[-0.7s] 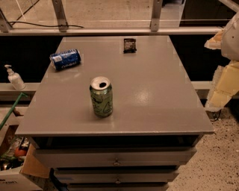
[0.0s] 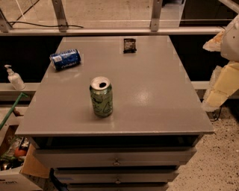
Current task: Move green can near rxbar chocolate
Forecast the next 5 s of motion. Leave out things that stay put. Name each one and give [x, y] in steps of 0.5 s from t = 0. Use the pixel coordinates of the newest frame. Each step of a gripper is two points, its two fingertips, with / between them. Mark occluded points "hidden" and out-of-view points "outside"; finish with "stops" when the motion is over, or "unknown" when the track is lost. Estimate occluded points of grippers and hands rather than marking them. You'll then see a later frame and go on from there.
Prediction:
green soda can: [102, 97] [102, 97] [102, 97] [102, 97] [102, 97] [102, 97] [102, 97] [102, 97] [102, 97] [106, 93] [128, 82]
robot gripper with yellow fingers: [206, 108]/[204, 47] [180, 114]/[185, 59] [159, 118]/[168, 66] [146, 120]/[156, 70] [140, 121]/[153, 71] [119, 123]/[136, 76] [102, 123]/[121, 79] [87, 119]/[107, 82] [85, 110]/[99, 84] [93, 101]/[101, 84] [116, 89]/[122, 76]

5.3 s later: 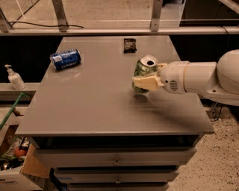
green soda can: [145, 74] [145, 72] [148, 64] [152, 52] [150, 44] [147, 39] [146, 39] [146, 38] [145, 39] stops
robot gripper with yellow fingers: [133, 80]/[139, 69] [134, 79]/[140, 67] [138, 70]/[143, 58] [143, 58]/[147, 47] [140, 49]/[145, 39] [137, 44]/[141, 35] [137, 42]/[141, 34] [137, 42]/[141, 34] [137, 43]/[141, 35] [136, 43]/[140, 35] [134, 44]/[140, 34]

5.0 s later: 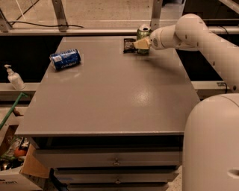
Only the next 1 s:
robot gripper with yellow fingers: [134, 44]/[140, 34] [130, 51]/[143, 33] [132, 53]/[147, 34]

